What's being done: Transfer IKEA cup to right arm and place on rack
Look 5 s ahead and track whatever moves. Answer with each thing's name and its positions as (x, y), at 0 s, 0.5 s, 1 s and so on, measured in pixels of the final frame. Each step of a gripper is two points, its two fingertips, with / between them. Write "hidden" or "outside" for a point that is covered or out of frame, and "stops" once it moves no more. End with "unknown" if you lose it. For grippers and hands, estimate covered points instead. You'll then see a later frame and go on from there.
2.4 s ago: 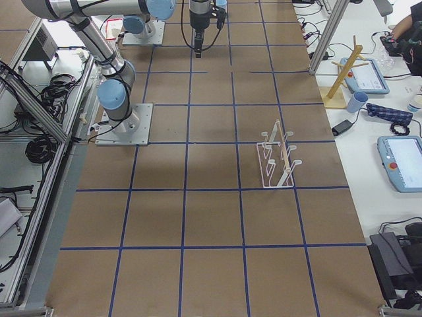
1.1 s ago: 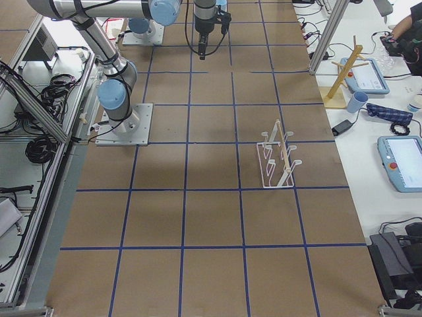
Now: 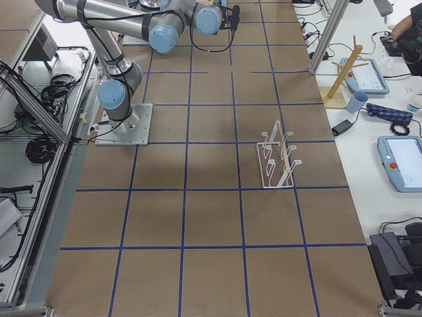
robot's left gripper: outside outside/(225, 2) (225, 1)/(222, 6) (226, 4)/(224, 7) (223, 3)/(223, 3) outside outside outside outside outside outside
robot's right gripper: (220, 1)/(217, 24) outside/(218, 16) outside/(214, 9) outside/(210, 8) outside/(213, 7) outside/(212, 8) outside/(213, 8) outside/(213, 10) outside/(213, 10) outside/(213, 9) outside/(214, 4)

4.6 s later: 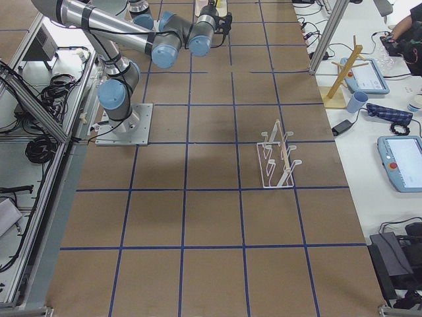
robot's left gripper: outside outside outside outside outside outside outside (210, 0)/outside outside outside outside
robot's right gripper: outside/(213, 7) outside/(215, 5) outside/(214, 6) outside/(210, 7) outside/(207, 2) outside outside outside outside/(213, 1) outside/(219, 5) (227, 2)/(222, 15)

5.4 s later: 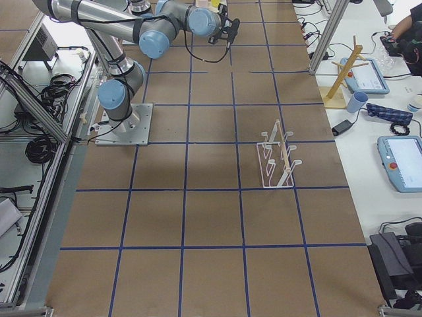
light blue cup: hidden hidden (223, 83) (233, 94) (246, 108) (253, 116) (258, 123) (263, 128) (263, 132) (264, 136) (264, 138)
robot's left gripper: outside (218, 4)/(218, 0) outside/(218, 0) outside outside stops
robot's right gripper: (224, 18)/(220, 33) (217, 51)/(214, 64) (222, 66)/(221, 78) (238, 81)/(239, 92) (250, 95)/(253, 107) (259, 107)/(262, 119) (263, 113)/(267, 125) (266, 116)/(270, 128) (266, 120)/(270, 132) (267, 125)/(271, 137) (268, 128)/(272, 139)

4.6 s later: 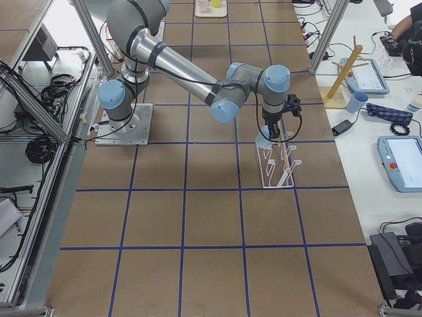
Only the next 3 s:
robot's right gripper: (268, 126)/(272, 138) (268, 128)/(271, 140) (268, 125)/(272, 142) (267, 117)/(272, 135) (248, 82)/(249, 101) (222, 52)/(220, 69) (207, 46)/(205, 61)

